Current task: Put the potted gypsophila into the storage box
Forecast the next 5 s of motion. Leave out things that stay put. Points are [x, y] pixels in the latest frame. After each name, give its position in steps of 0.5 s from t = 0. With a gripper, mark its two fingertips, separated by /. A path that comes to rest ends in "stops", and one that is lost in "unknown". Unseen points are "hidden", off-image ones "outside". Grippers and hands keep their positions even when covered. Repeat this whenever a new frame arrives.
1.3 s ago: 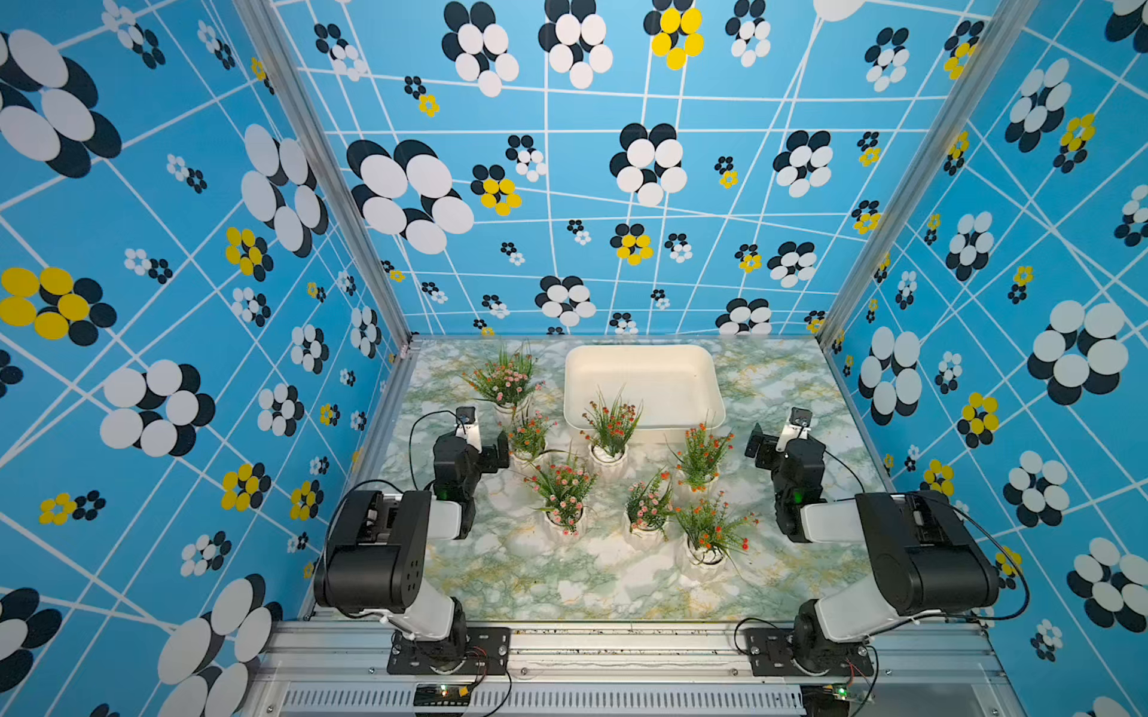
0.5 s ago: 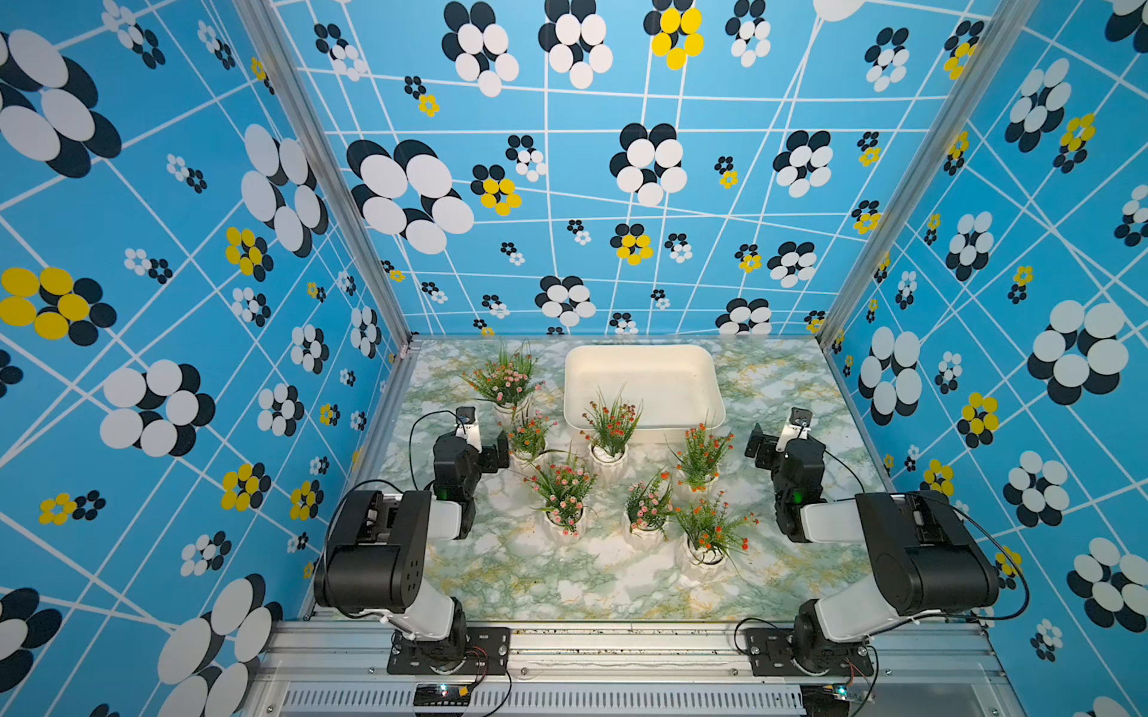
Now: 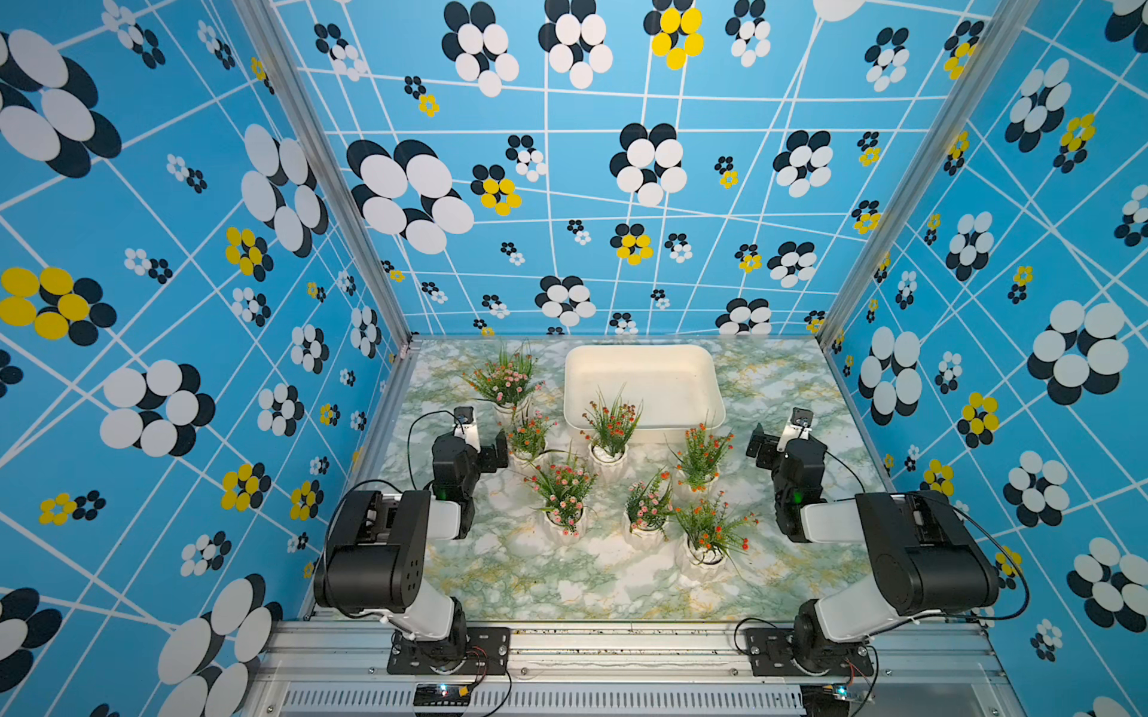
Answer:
robot's left gripper: [461, 431]/[504, 432] [454, 430]/[497, 428] [443, 425]/[488, 420] [420, 422]/[467, 407] [412, 422]/[459, 402] [433, 413]/[478, 396] [450, 443]/[495, 426] [471, 447]/[516, 433] stops
robot's right gripper: [759, 426]/[804, 435] [759, 426]/[804, 436] [759, 428]/[804, 437] [764, 427]/[810, 438] [778, 395]/[826, 410] [773, 414]/[812, 429] [750, 475]/[780, 488] [718, 465]/[742, 476] [710, 465]/[728, 473] [714, 460]/[722, 463] [720, 460]/[724, 461]

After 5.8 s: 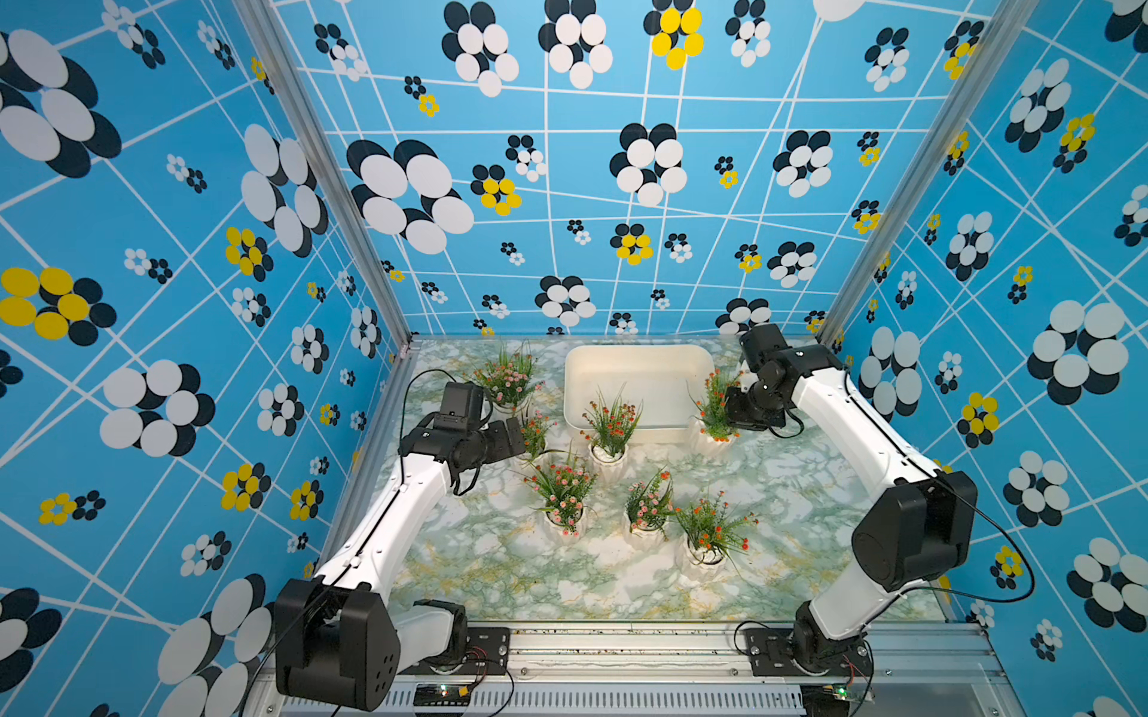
potted plant with orange flowers: [716, 416] [705, 389] [695, 362] [688, 355] stops
robot's left gripper: [478, 452]/[522, 438] [478, 450]/[521, 436] [479, 455]/[523, 441] [487, 453]/[529, 439] [490, 453]/[531, 437] [489, 456]/[530, 439] [488, 456]/[529, 440] [478, 471]/[521, 453] [433, 493]/[474, 461] [473, 486]/[511, 461] [483, 475]/[521, 455]
robot's right gripper: [733, 424]/[737, 425] [718, 364]/[722, 364] [707, 367]/[711, 368] [705, 366]/[708, 368] [701, 373]/[704, 375] [697, 366]/[704, 371] [697, 362]/[710, 371] [701, 348]/[740, 367] [720, 422]/[763, 437] [720, 431]/[762, 447] [720, 433]/[763, 449]

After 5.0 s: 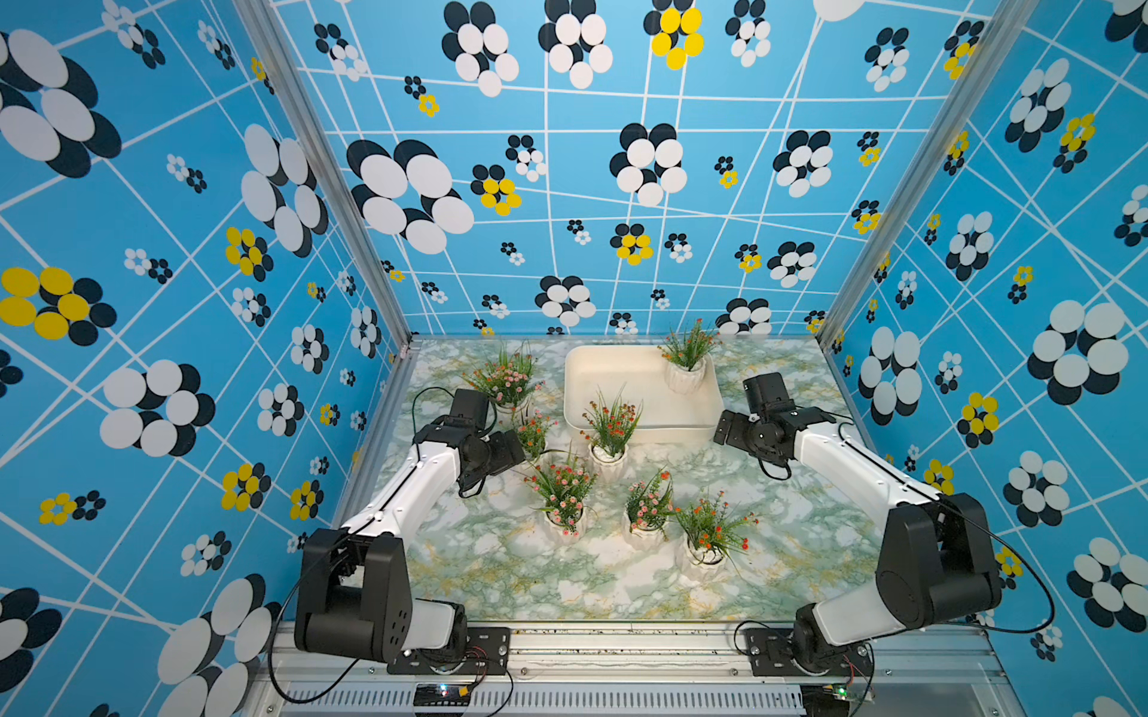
potted plant with red flowers: [527, 443] [527, 443] [527, 443] [528, 445] [529, 446] [526, 450] [522, 423] [561, 357] [616, 354] [633, 357] [641, 361]
robot's left gripper: [483, 475]/[521, 455] [486, 471]/[520, 456] [494, 464]/[517, 454] [499, 460]/[518, 454] [507, 458]/[512, 457] [501, 461]/[506, 460] [495, 428]/[501, 427] [542, 348]/[548, 348] [594, 354]/[599, 354] [612, 357]/[617, 356] [621, 368]/[625, 367]
robot's right gripper: [720, 433]/[763, 449] [721, 436]/[763, 452] [721, 436]/[763, 452] [721, 436]/[763, 453] [720, 437]/[762, 453] [719, 437]/[761, 454] [721, 438]/[763, 454] [722, 421]/[763, 438] [731, 403]/[769, 422] [719, 406]/[755, 425] [714, 405]/[748, 424]

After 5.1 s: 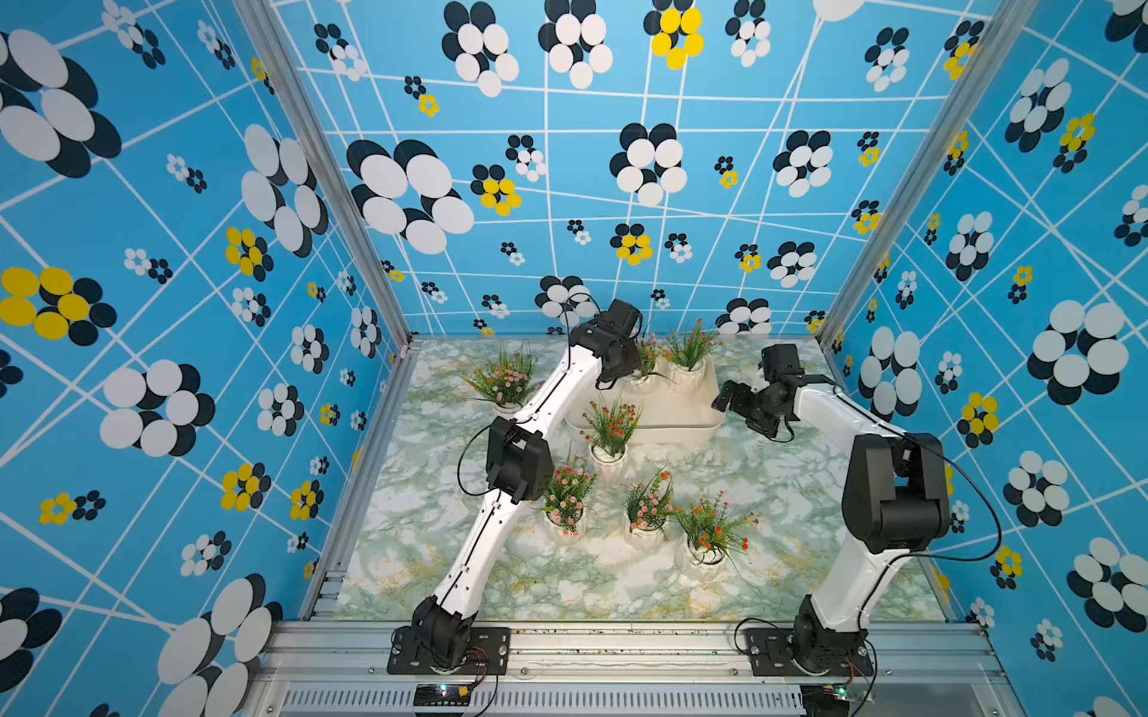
robot's left gripper: [623, 368]/[627, 367] [625, 370]/[629, 368] [629, 368]/[633, 366] [629, 369]/[633, 367] [631, 365]/[639, 361] [628, 364]/[641, 357] [613, 341]/[639, 333] [564, 381]/[608, 374] [522, 421]/[566, 411] [504, 433]/[548, 419] [502, 440]/[546, 426]
robot's right gripper: [713, 405]/[747, 424] [711, 403]/[743, 424] [712, 406]/[744, 427] [713, 405]/[744, 426] [714, 404]/[745, 426] [714, 404]/[745, 426] [738, 409]/[776, 431] [771, 477]/[816, 503] [764, 522]/[811, 546] [726, 534]/[767, 547] [718, 540]/[744, 549]

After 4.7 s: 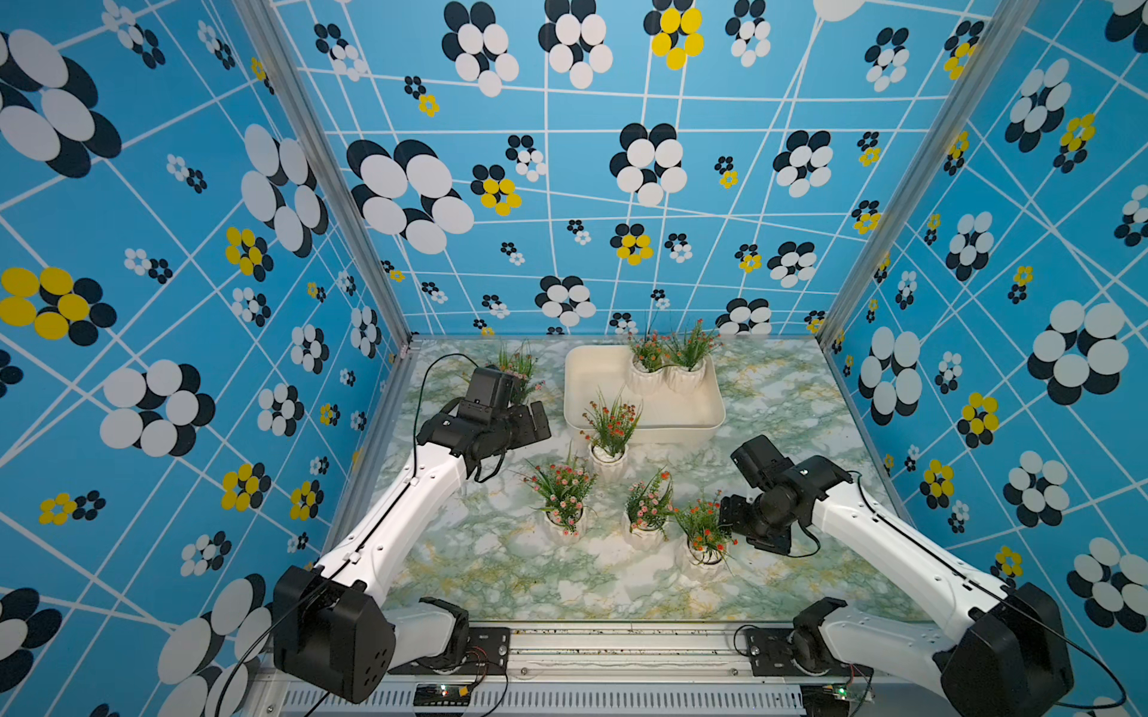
potted plant with orange flowers: [705, 536] [707, 534] [712, 524] [701, 477] [699, 413] [694, 377] [694, 393] stops
robot's left gripper: [503, 435]/[546, 421] [501, 440]/[544, 425] [502, 441]/[546, 426] [502, 440]/[544, 425] [488, 441]/[530, 423] [475, 448]/[517, 428] [473, 450]/[515, 429] [475, 450]/[517, 429] [468, 458]/[506, 432] [454, 511]/[492, 477] [490, 536]/[535, 521]
robot's right gripper: [718, 534]/[755, 545] [720, 541]/[738, 547] [732, 539]/[735, 540] [722, 489]/[725, 489] [723, 395]/[726, 395] [712, 383]/[715, 383] [713, 402]/[716, 403] [712, 411]/[714, 411] [710, 391]/[735, 394] [717, 403]/[763, 412] [718, 423]/[764, 432]

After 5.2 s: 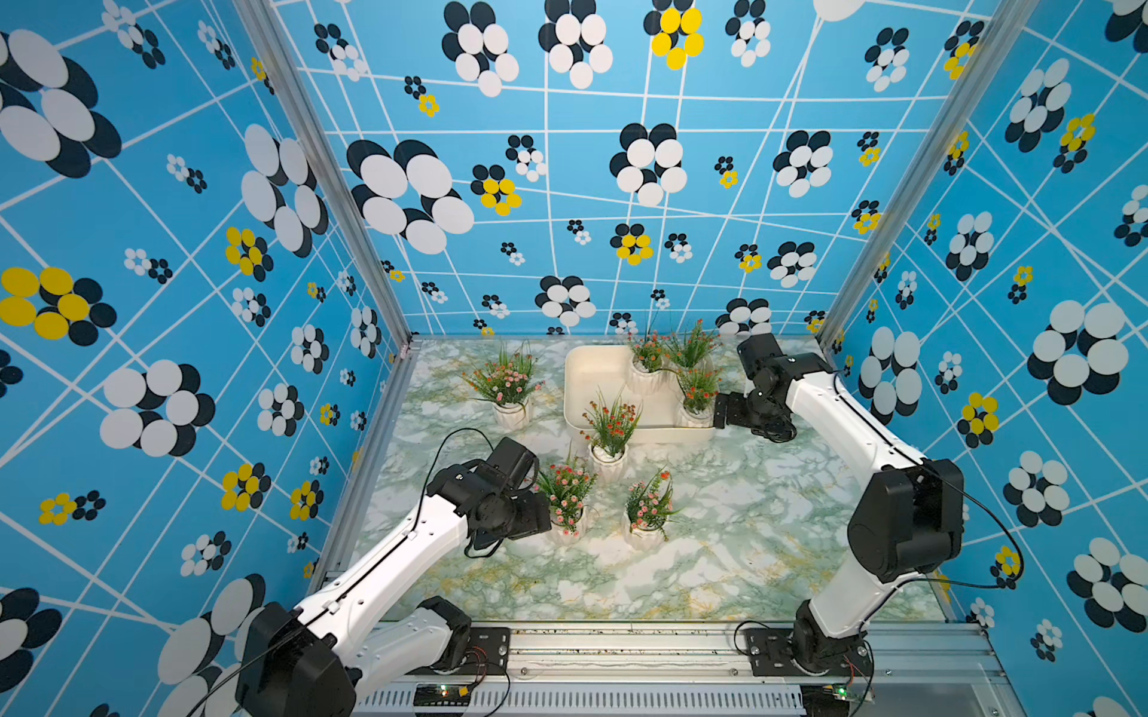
potted plant with pink flowers: [563, 498] [567, 498] [567, 498] [565, 498] [562, 498] [561, 498] [558, 494] [549, 475] [546, 412] [579, 360] [608, 357]
robot's left gripper: [501, 535]/[546, 522] [513, 528]/[553, 516] [523, 521]/[550, 513] [531, 516]/[548, 511] [534, 512]/[545, 509] [534, 511]/[545, 508] [538, 511]/[543, 510] [524, 485]/[529, 484] [520, 421]/[525, 421] [553, 366]/[558, 365] [590, 367]/[594, 366]

